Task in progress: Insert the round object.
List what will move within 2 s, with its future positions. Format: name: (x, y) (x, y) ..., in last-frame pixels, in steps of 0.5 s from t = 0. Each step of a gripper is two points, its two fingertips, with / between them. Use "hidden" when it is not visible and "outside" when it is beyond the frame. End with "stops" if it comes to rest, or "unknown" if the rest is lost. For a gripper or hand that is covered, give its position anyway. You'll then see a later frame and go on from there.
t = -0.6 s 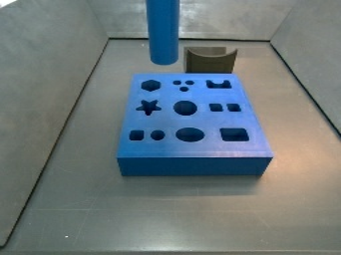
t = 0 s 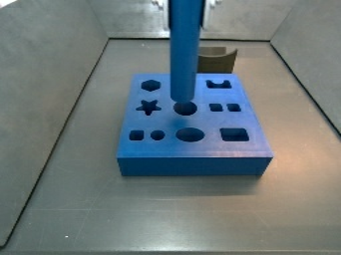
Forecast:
blue cylindrical peg: (184, 47) (183, 60) (186, 65) (190, 73) (188, 89)
robot gripper: (167, 29)/(204, 29) (167, 44)/(202, 44) (171, 50)/(205, 50) (176, 59)/(207, 60) (175, 75)/(204, 77)

